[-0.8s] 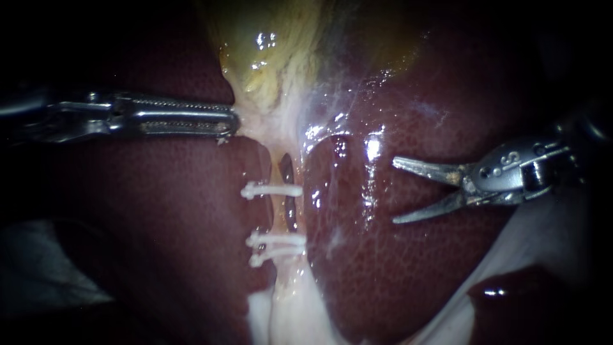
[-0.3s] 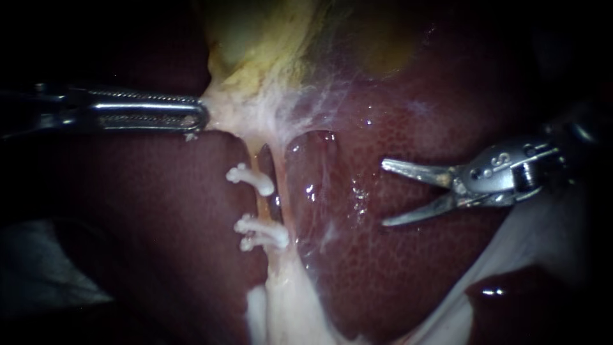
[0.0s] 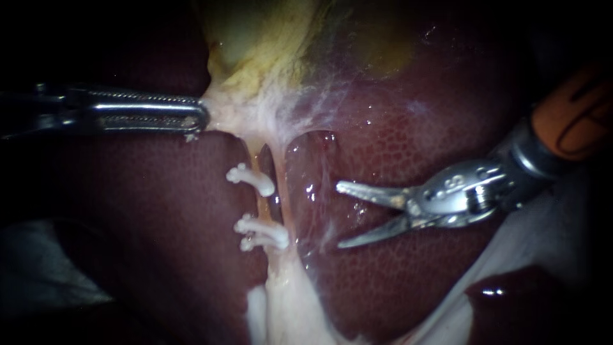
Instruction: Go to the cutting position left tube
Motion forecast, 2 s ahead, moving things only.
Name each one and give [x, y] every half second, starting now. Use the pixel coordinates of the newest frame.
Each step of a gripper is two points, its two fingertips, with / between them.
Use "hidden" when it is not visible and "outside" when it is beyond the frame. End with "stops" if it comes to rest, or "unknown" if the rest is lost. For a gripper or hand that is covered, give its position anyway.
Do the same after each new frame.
right gripper: [337, 186]/[338, 245] [277, 199]/[279, 253] [261, 195]/[264, 246] [241, 193]/[246, 241] [213, 196]/[220, 241]

